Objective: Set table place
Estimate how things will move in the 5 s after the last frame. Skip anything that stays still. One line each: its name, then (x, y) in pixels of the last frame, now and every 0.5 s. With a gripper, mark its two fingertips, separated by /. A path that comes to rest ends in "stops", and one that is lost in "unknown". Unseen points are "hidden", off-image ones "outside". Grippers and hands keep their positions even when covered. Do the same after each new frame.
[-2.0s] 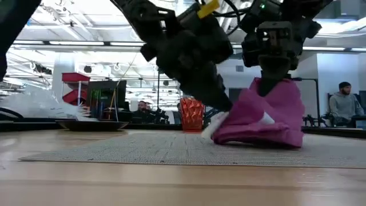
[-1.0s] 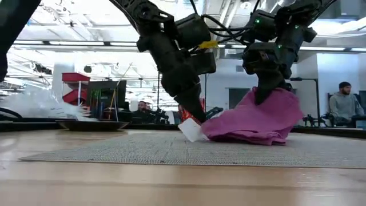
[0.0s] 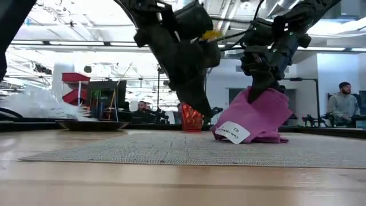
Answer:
purple cloth napkin: (255, 117) (255, 117) (255, 117) (255, 116) (255, 116) (255, 116) (255, 115) (253, 112) (251, 110) (246, 106) (237, 104)
left gripper: (211, 117)/(206, 114) (230, 111)/(202, 114) (228, 109)/(202, 110) (220, 108)/(202, 104) (222, 112)/(200, 106) (230, 118)/(197, 112) (234, 116)/(198, 111) (229, 85)/(215, 82) (233, 70)/(231, 78) (233, 72)/(228, 81) (231, 74)/(227, 78)
right gripper: (249, 103)/(253, 100) (249, 102)/(253, 98) (250, 101)/(254, 98) (253, 101)/(257, 98) (252, 102)/(256, 98) (251, 102)/(255, 99) (250, 101)/(254, 98) (248, 96)/(252, 93) (244, 91)/(248, 88) (239, 83)/(243, 80) (234, 74)/(239, 72)

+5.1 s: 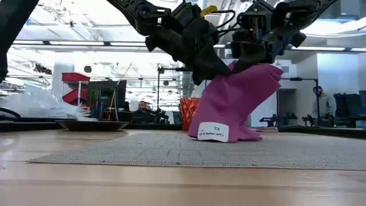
purple cloth napkin: (234, 104) (233, 102) (232, 99) (232, 98) (235, 94) (238, 86) (237, 86) stops
left gripper: (230, 74)/(227, 77) (230, 76)/(227, 78) (230, 79)/(227, 78) (232, 78)/(228, 77) (235, 67)/(231, 68) (236, 53)/(232, 55) stops
right gripper: (233, 72)/(238, 70) (234, 66)/(245, 67) (235, 60)/(252, 63) (246, 60)/(264, 65) (263, 58)/(279, 70) (274, 47)/(288, 66) (277, 38)/(292, 54) (277, 34)/(292, 47) (271, 35)/(289, 46) (266, 41)/(284, 53) (265, 42)/(276, 49)

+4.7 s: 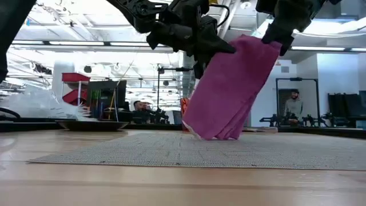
purple cloth napkin: (232, 88) (235, 86) (236, 87) (241, 87) (248, 85) (254, 87) (257, 88) (259, 90) (258, 86) (257, 82) (256, 83)
left gripper: (236, 51)/(232, 53) (234, 54)/(230, 55) (234, 52)/(230, 56) (236, 46)/(229, 56) (239, 41)/(230, 55) (243, 39)/(237, 52) (243, 43)/(239, 57) (240, 46)/(238, 61) (246, 35)/(243, 53) (252, 31)/(247, 44) (253, 33)/(250, 38)
right gripper: (264, 42)/(281, 55) (265, 42)/(273, 44) (267, 45)/(271, 44) (264, 41)/(268, 41) (262, 33)/(266, 32) (265, 35)/(269, 34) (267, 35)/(270, 35) (267, 35)/(271, 35) (259, 27)/(264, 27) (250, 23)/(259, 25) (244, 25)/(258, 27)

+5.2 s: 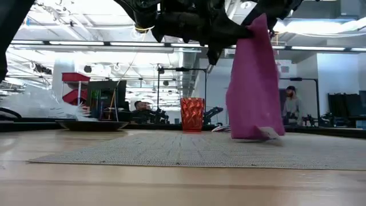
purple cloth napkin: (255, 83) (255, 84) (253, 74) (254, 69) (253, 69) (251, 68) (249, 76) (252, 67) (255, 57) (258, 53) (256, 51)
left gripper: (254, 34)/(250, 36) (249, 34)/(245, 35) (248, 23)/(244, 26) (248, 20)/(245, 22) (248, 21)/(244, 23) (248, 20)/(245, 22) (249, 31)/(245, 33) (245, 27)/(242, 32) (242, 23)/(240, 30) (238, 36)/(233, 43) (234, 52)/(228, 55)
right gripper: (241, 26)/(257, 29) (258, 15)/(275, 36) (270, 22)/(281, 43) (270, 19)/(280, 40) (266, 19)/(276, 42) (257, 24)/(270, 41) (254, 27)/(260, 31) (260, 21)/(265, 25) (265, 15)/(270, 18) (270, 11)/(275, 14) (271, 12)/(276, 15)

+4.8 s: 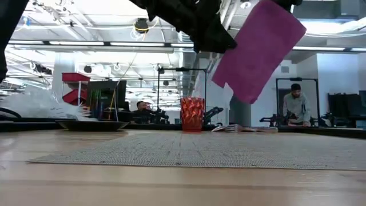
purple cloth napkin: (257, 51) (254, 51) (223, 58) (211, 55) (281, 37) (254, 110) (192, 119) (130, 83) (90, 49) (63, 120) (65, 114)
left gripper: (236, 45)/(230, 50) (230, 61)/(224, 62) (209, 56)/(207, 55) (208, 21)/(211, 20) (251, 1)/(252, 2) (197, 92)/(200, 90) (152, 108)/(155, 105) (117, 48)/(121, 45) (89, 0)/(92, 0) (0, 106)/(0, 103) (30, 102)/(34, 99)
right gripper: (271, 11)/(275, 13) (272, 14)/(277, 17) (275, 24)/(288, 27) (282, 33)/(304, 37) (287, 27)/(309, 34) (285, 26)/(309, 34) (273, 33)/(300, 38) (261, 31)/(288, 38) (252, 35)/(277, 41) (252, 35)/(277, 42) (219, 57)/(243, 67)

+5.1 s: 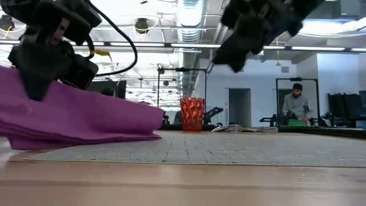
purple cloth napkin: (66, 113) (80, 117) (80, 117) (80, 117) (80, 117) (82, 115) (87, 110) (83, 114) (82, 121) (84, 121) (87, 121)
left gripper: (37, 101)/(41, 98) (51, 111)/(55, 108) (52, 110)/(55, 107) (51, 111)/(54, 108) (52, 110)/(55, 106) (56, 104)/(49, 104) (66, 89)/(24, 97) (78, 91)/(54, 87) (98, 98)/(92, 91) (112, 110)/(106, 102) (125, 121)/(120, 113)
right gripper: (213, 62)/(236, 72) (177, 92)/(197, 93) (161, 106)/(180, 105) (158, 107)/(177, 108) (157, 113)/(169, 112) (157, 118)/(162, 116) (158, 118)/(162, 115) (159, 117)/(163, 115) (159, 117)/(163, 115) (161, 119)/(164, 117) (162, 121)/(166, 118)

